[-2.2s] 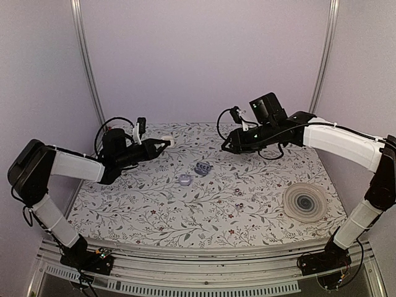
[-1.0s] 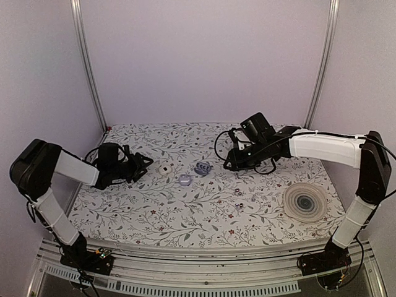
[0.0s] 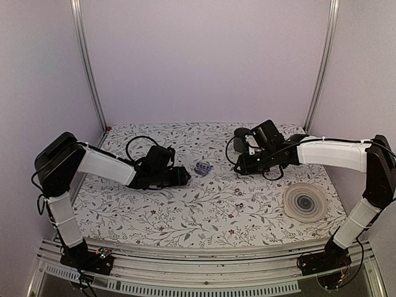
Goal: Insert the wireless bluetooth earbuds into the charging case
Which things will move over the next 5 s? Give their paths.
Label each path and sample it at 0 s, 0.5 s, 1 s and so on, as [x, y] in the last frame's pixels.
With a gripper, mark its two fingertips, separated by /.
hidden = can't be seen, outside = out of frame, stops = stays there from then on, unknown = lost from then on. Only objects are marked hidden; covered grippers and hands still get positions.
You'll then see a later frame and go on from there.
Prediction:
lavender charging case: [185, 179] hidden hidden [200, 154] [207, 154] [213, 154] [214, 155] [214, 155] [216, 147] [217, 143] [216, 147]
robot's left gripper: [175, 179]/[189, 177] [177, 181]/[192, 182] [182, 181]/[192, 182] [188, 166]/[198, 169] [206, 154]/[216, 162] [211, 151]/[220, 160] [212, 151]/[221, 160] [212, 151]/[223, 161] [210, 152]/[217, 164] [213, 158]/[211, 167] [214, 156]/[212, 162]
robot's right gripper: [235, 169]/[244, 169] [236, 168]/[245, 168] [237, 169]/[246, 169] [226, 162]/[235, 163] [216, 144]/[226, 146] [213, 143]/[222, 143] [215, 147]/[221, 147] [216, 148]/[219, 147] [218, 137]/[221, 136] [219, 135]/[220, 133] [216, 139]/[217, 137]

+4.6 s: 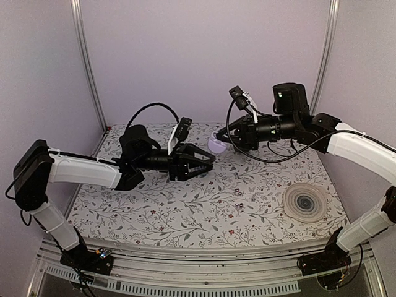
lavender charging case: [217, 144] [215, 148] [215, 150] [215, 152] [215, 154] [214, 154] [212, 152] [204, 148] [193, 148] [192, 147] [188, 145]
robot's left gripper: [214, 159]/[212, 166] [215, 156]/[212, 161] [215, 154]/[213, 159] [214, 156]/[213, 158] [215, 155]/[213, 160] [215, 160]/[214, 165] [214, 157]/[213, 160] [205, 155]/[205, 159] [193, 153]/[195, 156] [192, 153]/[193, 156] [187, 148]/[189, 152]
robot's right gripper: [218, 136]/[219, 134] [215, 140]/[217, 138] [215, 143]/[216, 141] [214, 147]/[215, 145] [214, 147]/[215, 145] [213, 148]/[215, 145] [212, 150]/[216, 142] [225, 130]/[233, 124] [238, 167]/[249, 165] [248, 190]/[257, 189] [247, 188]/[255, 187]

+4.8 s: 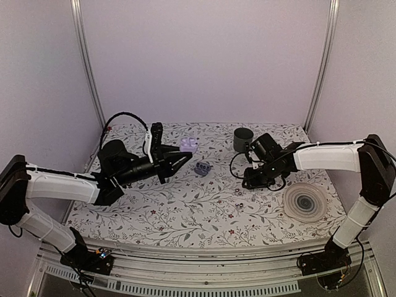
lavender charging case: [189, 145] [188, 145] [185, 144] [186, 144] [190, 145] [195, 146] [200, 147] [205, 148] [210, 151] [215, 155] [216, 156]
lavender earbud: [254, 198] [254, 198] [254, 198] hidden hidden hidden hidden [226, 158] [225, 159] [223, 161] [223, 163]
robot's left gripper: [189, 151]/[191, 154] [188, 150]/[190, 154] [186, 149]/[188, 152] [186, 150]/[188, 153] [187, 151]/[189, 154] [188, 153]/[190, 156] [194, 156]/[197, 160] [203, 152]/[206, 156] [211, 155]/[214, 160] [214, 158]/[217, 163] [215, 160]/[218, 165]
robot's right gripper: [244, 185]/[252, 184] [251, 193]/[258, 192] [249, 189]/[256, 188] [251, 197]/[257, 195] [251, 201]/[256, 199] [251, 199]/[254, 198] [239, 168]/[242, 168] [230, 159]/[231, 160] [226, 158]/[227, 160] [225, 159]/[226, 162] [225, 162]/[226, 165]

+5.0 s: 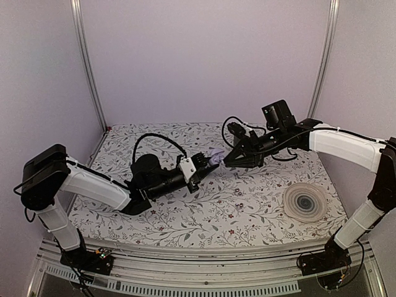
lavender charging case: [216, 157] [218, 161] [219, 168] [213, 167] [208, 166] [204, 158] [203, 156] [204, 157] [206, 157] stops
lavender earbud: [223, 163] [223, 165] [227, 173] [249, 217] [268, 252] hidden hidden hidden hidden hidden hidden
robot's left gripper: [215, 160]/[218, 165] [217, 162]/[220, 168] [220, 173]/[222, 178] [221, 177]/[223, 182] [206, 169]/[209, 173] [202, 159]/[205, 163] stops
robot's right gripper: [225, 162]/[226, 165] [224, 163]/[225, 165] [225, 166]/[226, 169] [225, 168]/[227, 171] [258, 212]/[269, 211] [272, 263]/[285, 259] [262, 256]/[275, 253] [266, 255]/[277, 252] [266, 254]/[272, 252] [269, 250]/[273, 249] [264, 231]/[268, 230]

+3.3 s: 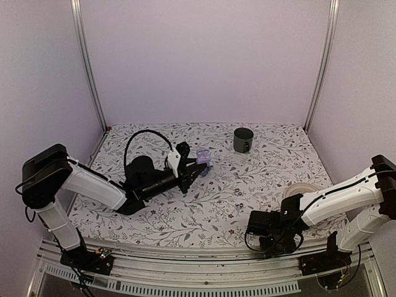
lavender charging case: [204, 157] [205, 157] [206, 158] [208, 158] [209, 159] [211, 159] [212, 160] [214, 160] stops
robot's left gripper: [202, 161]/[205, 165] [204, 159]/[207, 162] [204, 159]/[208, 163] [205, 158]/[208, 162] [207, 169]/[210, 173] [210, 168]/[212, 171] [219, 163]/[221, 167] [219, 168]/[220, 171] [216, 166]/[218, 169] [216, 162]/[217, 166] [216, 165]/[218, 169]
robot's right gripper: [265, 255]/[277, 252] [266, 255]/[274, 252] [267, 252]/[272, 251] [265, 239]/[270, 238] [250, 199]/[254, 198] [226, 158]/[230, 157] [219, 149]/[223, 149] [221, 148]/[225, 148] [220, 154]/[224, 154] [217, 157]/[221, 157] [218, 159]/[221, 159]

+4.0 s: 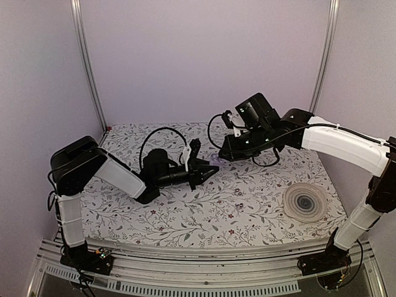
robot's left gripper: [216, 166]/[218, 169] [216, 162]/[217, 166] [216, 165]/[218, 169] [216, 167]/[218, 171] [218, 171]/[220, 176] [219, 173]/[220, 178] [220, 172]/[221, 176] [220, 174]/[221, 178] [221, 175]/[222, 180] [219, 175]/[220, 179] [218, 172]/[219, 177]
robot's right gripper: [220, 154]/[224, 154] [217, 157]/[221, 157] [218, 159]/[221, 159] [220, 163]/[224, 162] [223, 165]/[226, 164] [225, 168]/[228, 166] [224, 170]/[227, 169] [223, 171]/[226, 170] [218, 169]/[222, 168] [217, 169]/[220, 167] [217, 166]/[220, 165]

